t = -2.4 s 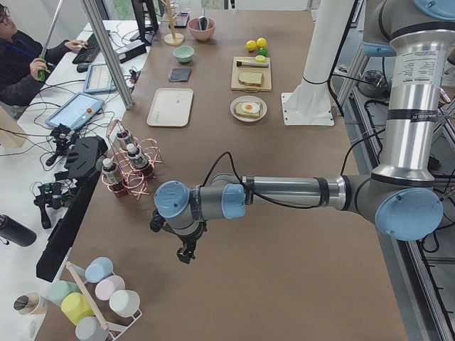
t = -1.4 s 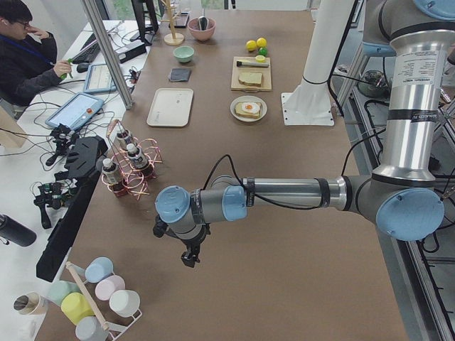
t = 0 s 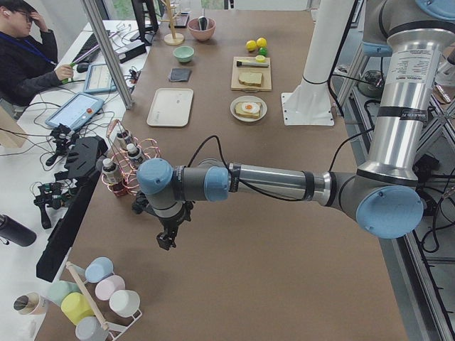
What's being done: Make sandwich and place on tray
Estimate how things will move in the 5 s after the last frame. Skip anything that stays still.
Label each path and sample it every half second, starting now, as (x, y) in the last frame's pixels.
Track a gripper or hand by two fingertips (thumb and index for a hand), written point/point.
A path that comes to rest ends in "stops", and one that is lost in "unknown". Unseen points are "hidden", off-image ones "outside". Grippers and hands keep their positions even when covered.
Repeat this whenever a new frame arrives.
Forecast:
human hand on the right: (35, 21)/(31, 14) (35, 22)/(31, 14) (35, 22)/(31, 15) (35, 22)/(31, 14) (35, 22)/(33, 12) (35, 21)/(34, 9) (35, 21)/(35, 9) (35, 22)/(34, 11) (34, 23)/(32, 14) (38, 29)/(36, 23) (43, 40)/(45, 37)
robot's left gripper: (174, 245)/(189, 222) (165, 211)/(180, 189) (174, 171)/(186, 152) (197, 143)/(205, 125) (220, 121)/(224, 106) (235, 115)/(238, 100) stops
robot's right gripper: (234, 9)/(233, 2) (227, 8)/(225, 1) (222, 18)/(219, 12) (225, 31)/(224, 25) (227, 35)/(228, 30) (233, 44)/(235, 39) (242, 61)/(244, 56) (246, 69)/(248, 64) (248, 75)/(249, 70) (248, 76)/(249, 73) (248, 75)/(248, 74)

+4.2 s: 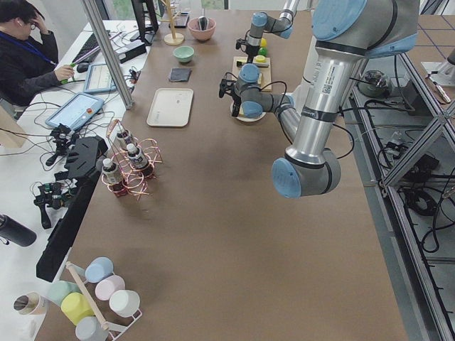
human hand on the left: (72, 67)/(73, 73) (69, 65)/(71, 71) (67, 64)/(70, 69) (64, 62)/(67, 67) (60, 60)/(63, 67) stops
human hand on the right: (34, 23)/(31, 15) (40, 34)/(40, 29) (46, 45)/(49, 43) (50, 53)/(55, 53) outside outside outside outside outside outside outside
robot's right gripper: (248, 76)/(249, 72) (248, 75)/(248, 74) (247, 74)/(247, 74) (240, 66)/(240, 66) (238, 68)/(238, 68) (245, 85)/(245, 85) (249, 94)/(249, 94) (248, 95)/(248, 95) (246, 97)/(246, 97) (245, 98)/(245, 97) (241, 86)/(241, 81)

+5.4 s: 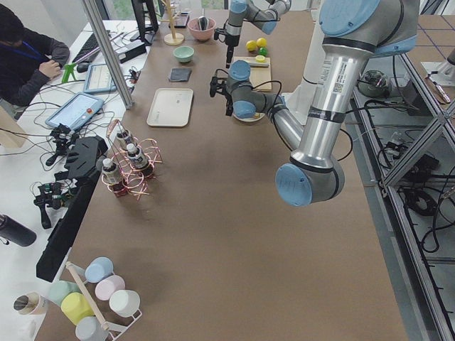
robot's left gripper: (228, 114)/(231, 97) (230, 114)/(233, 97) (234, 116)/(237, 100) (239, 127)/(241, 112) (249, 131)/(251, 116) (250, 127)/(252, 116) (249, 126)/(251, 117) (248, 124)/(249, 116) (248, 125)/(249, 117) (248, 122)/(248, 120) (247, 121)/(247, 121)
robot's right gripper: (229, 69)/(230, 62) (219, 44)/(218, 36) (223, 15)/(219, 8) (230, 5)/outside (233, 6)/outside stops

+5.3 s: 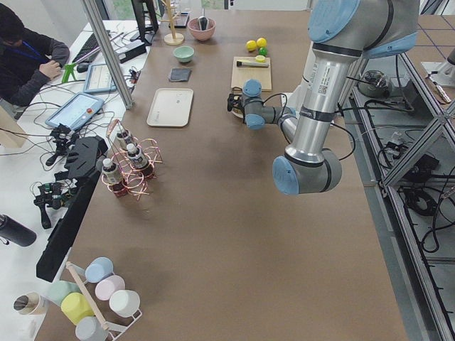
plain bread slice: (246, 103) hidden hidden hidden hidden (168, 96) stops
round white plate: (247, 107) (231, 102) (215, 99) (197, 99) (178, 99) (169, 99) stops
bread slice with fried egg: (247, 107) (231, 103) (215, 99) (196, 99) (178, 99) (169, 100) stops
robot's left gripper: (246, 119)/(246, 119) (236, 114)/(236, 113) (214, 111)/(214, 110) (190, 110)/(190, 109) (175, 111)/(175, 110) (168, 112)/(168, 112) (170, 111)/(170, 110) (168, 115)/(170, 103) (174, 123)/(177, 109) (186, 138)/(188, 121) (180, 170)/(187, 152)

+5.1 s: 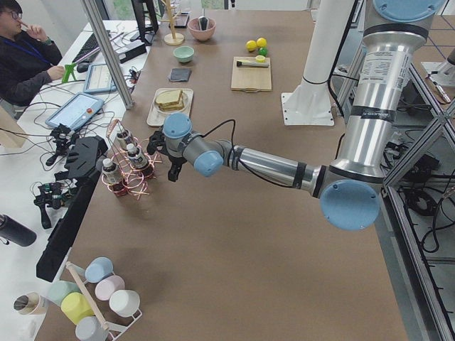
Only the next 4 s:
human hand on the left: (63, 67)/(65, 72) (63, 67)/(65, 72) (58, 65)/(61, 70) (52, 63)/(56, 68) (61, 61)/(65, 66) (66, 64)/(69, 70) (68, 68)/(70, 74) stops
human hand on the right: (28, 30)/(20, 21) (31, 27)/(26, 15) (31, 25)/(27, 14) (31, 23)/(27, 13) (25, 30)/(23, 22) stops
robot's left gripper: (175, 179)/(184, 160) (160, 214)/(173, 192) (187, 258)/(197, 232) (197, 273)/(205, 246) stops

